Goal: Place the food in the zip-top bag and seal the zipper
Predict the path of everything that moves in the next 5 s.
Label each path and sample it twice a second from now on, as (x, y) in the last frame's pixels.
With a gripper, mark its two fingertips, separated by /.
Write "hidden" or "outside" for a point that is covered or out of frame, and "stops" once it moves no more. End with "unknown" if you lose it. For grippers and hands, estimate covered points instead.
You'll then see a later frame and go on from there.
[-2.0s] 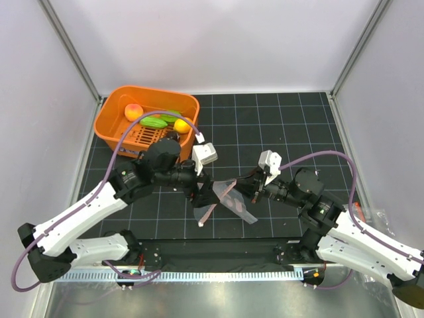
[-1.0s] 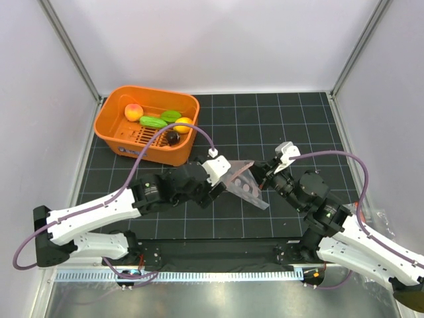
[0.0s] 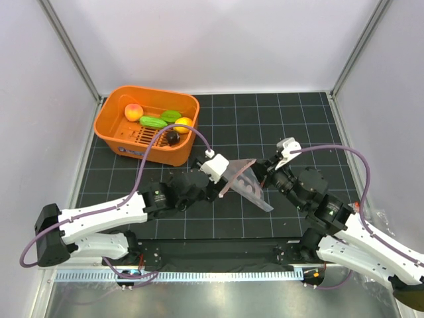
robot's left gripper: (206, 172)/(220, 183) (217, 178)/(226, 189) (218, 178)/(227, 188) (215, 176)/(224, 185) (214, 173)/(223, 182) (215, 177)/(225, 188) (214, 179)/(224, 189) (215, 179)/(225, 190) (217, 177)/(227, 187) (216, 177)/(227, 188) (217, 179)/(228, 191)

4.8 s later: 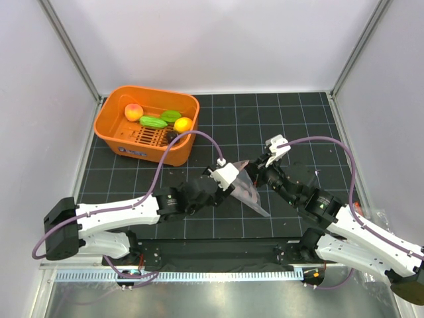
clear zip-top bag with pink zipper: (243, 185) (243, 185) (242, 185) (240, 185) (238, 186) (238, 186) (238, 185) (243, 188) (243, 201) (245, 207) (234, 188)
robot's left gripper: (216, 178)/(226, 189) (217, 180)/(227, 190) (214, 176)/(223, 185) (215, 172)/(219, 176) (215, 171)/(219, 174) (214, 167)/(217, 170) (206, 168)/(217, 177) (212, 173)/(224, 190) (220, 179)/(229, 200) (231, 191)/(231, 191) (218, 175)/(218, 175)
robot's right gripper: (243, 162)/(243, 161) (243, 162)/(243, 162) (242, 162)/(243, 162) (241, 162)/(241, 162) (240, 163)/(240, 163) (238, 165)/(238, 165) (238, 165)/(238, 165) (243, 164)/(244, 164) (236, 180)/(236, 180) (232, 183)/(233, 180) (238, 177)/(245, 170)

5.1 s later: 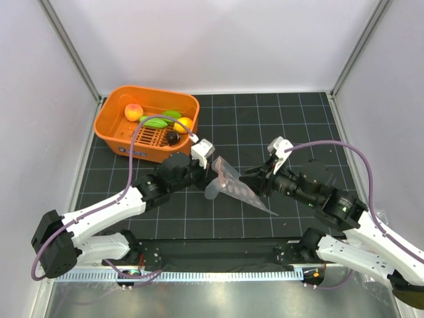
clear zip-top bag with pink zipper: (232, 185) (235, 184) (231, 177) (227, 171) (227, 174) (228, 196) stops
robot's left gripper: (217, 174)/(217, 174) (218, 174)/(218, 174) (211, 170)/(211, 170) (217, 174)/(217, 174) (222, 180)/(222, 180) (226, 192)/(226, 192) stops
robot's right gripper: (239, 177)/(244, 171) (221, 185)/(224, 180) (219, 185)/(223, 179) (218, 184)/(222, 180) (231, 182)/(234, 178) (233, 195)/(237, 188) (236, 194)/(238, 189) (233, 197)/(236, 192) (237, 194)/(239, 189) (233, 199)/(234, 195) (230, 202)/(231, 198)

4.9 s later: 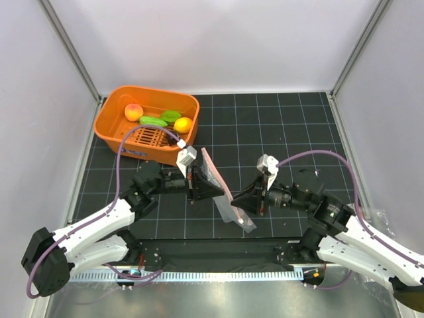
clear zip-top bag with pink zipper: (226, 195) (227, 195) (224, 192) (229, 182) (238, 171) (235, 170) (237, 163) (236, 159) (237, 154) (230, 157) (224, 151)
robot's left gripper: (224, 191)/(224, 191) (224, 191)/(224, 191) (225, 193)/(225, 193) (222, 181)/(227, 192) (205, 160)/(220, 171) (207, 159)/(221, 165) (214, 169)/(227, 176) (219, 173)/(231, 181) (218, 171)/(218, 171) (216, 169)/(216, 169) (220, 173)/(220, 173)
robot's right gripper: (231, 202)/(232, 197) (231, 198)/(232, 196) (229, 198)/(230, 196) (231, 193)/(231, 193) (246, 156)/(246, 156) (236, 170)/(236, 170) (232, 170)/(232, 170) (227, 172)/(228, 172) (230, 171)/(230, 171) (240, 166)/(246, 164) (237, 165)/(248, 162)

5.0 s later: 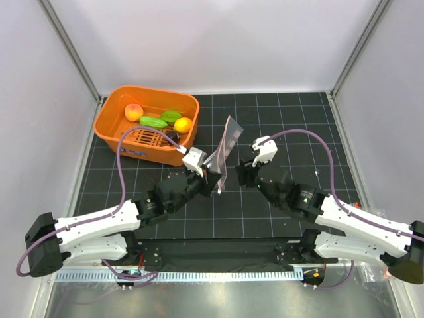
clear zip-top bag with pink zipper: (223, 150) (228, 156) (232, 164) (234, 169) (237, 175) (237, 173) (236, 165) (235, 160) (237, 164) (240, 168) (241, 170)
robot's left gripper: (220, 173)/(220, 173) (224, 177)/(224, 177) (228, 182)/(228, 182) (222, 172)/(226, 173) (226, 161)/(244, 169) (232, 163)/(242, 167) (227, 163)/(227, 163) (208, 155)/(208, 155) (228, 164)/(229, 164) (226, 167)/(226, 167) (224, 169)/(224, 169)
robot's right gripper: (236, 166)/(247, 163) (226, 171)/(236, 166) (234, 165)/(242, 163) (245, 161)/(245, 161) (240, 161)/(240, 161) (240, 164)/(240, 164) (240, 164)/(240, 164) (264, 150)/(264, 150) (268, 146)/(270, 146) (252, 155)/(257, 154) (242, 162)/(254, 158)

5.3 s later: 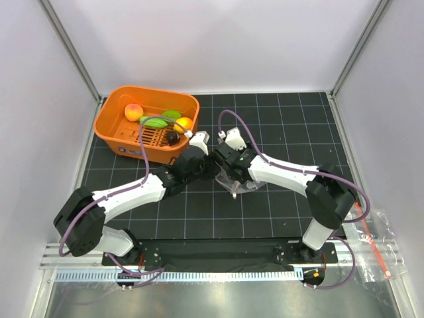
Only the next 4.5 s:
clear zip-top bag with pink zipper: (240, 173) (246, 164) (247, 175) (245, 177) (243, 175) (241, 174) (241, 171) (241, 167) stops
robot's left gripper: (220, 169)/(220, 169) (218, 168)/(218, 168) (220, 170)/(220, 170) (217, 166)/(217, 166) (222, 171)/(222, 171) (219, 168)/(219, 168) (214, 167)/(214, 167) (207, 168)/(225, 169) (201, 159)/(220, 160) (171, 148)/(193, 144)
robot's right gripper: (246, 164)/(257, 160) (264, 151)/(278, 149) (247, 162)/(259, 158) (247, 167)/(260, 163) (241, 168)/(256, 163) (243, 167)/(257, 163) (245, 170)/(250, 168) (250, 167)/(251, 166) (257, 162)/(257, 162) (257, 162)/(258, 162)

